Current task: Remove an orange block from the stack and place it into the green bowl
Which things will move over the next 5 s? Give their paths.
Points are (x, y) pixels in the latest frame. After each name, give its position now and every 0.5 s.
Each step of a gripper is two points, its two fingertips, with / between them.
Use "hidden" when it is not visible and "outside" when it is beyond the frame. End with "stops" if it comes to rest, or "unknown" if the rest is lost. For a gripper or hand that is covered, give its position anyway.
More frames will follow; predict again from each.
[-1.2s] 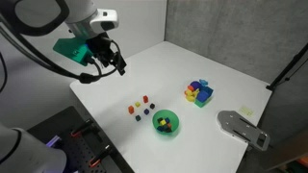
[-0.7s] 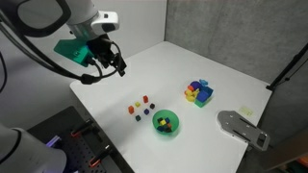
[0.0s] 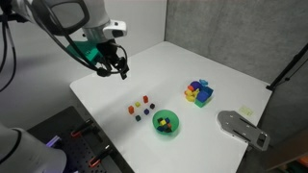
orange block: (131, 109) (131, 109) (131, 109) (131, 109) (131, 109) (131, 109) (131, 109) (132, 107) (138, 102) (151, 101) (161, 109)
gripper: (124, 79)/(111, 72) (126, 88)/(114, 80) (127, 96)/(117, 88) (127, 102)/(119, 94) (129, 108)/(121, 100) (132, 111)/(125, 103) (133, 112)/(126, 104) (132, 110)/(129, 107) (138, 102)/(135, 100) (154, 103)/(151, 100) (164, 107)/(160, 101)

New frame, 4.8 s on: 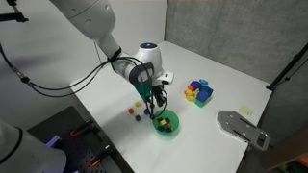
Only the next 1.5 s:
orange block: (160, 104) (163, 116) stops
gripper: (161, 106)/(158, 103) (166, 103)/(160, 94) (156, 94)/(147, 84) (145, 81)/(135, 72)

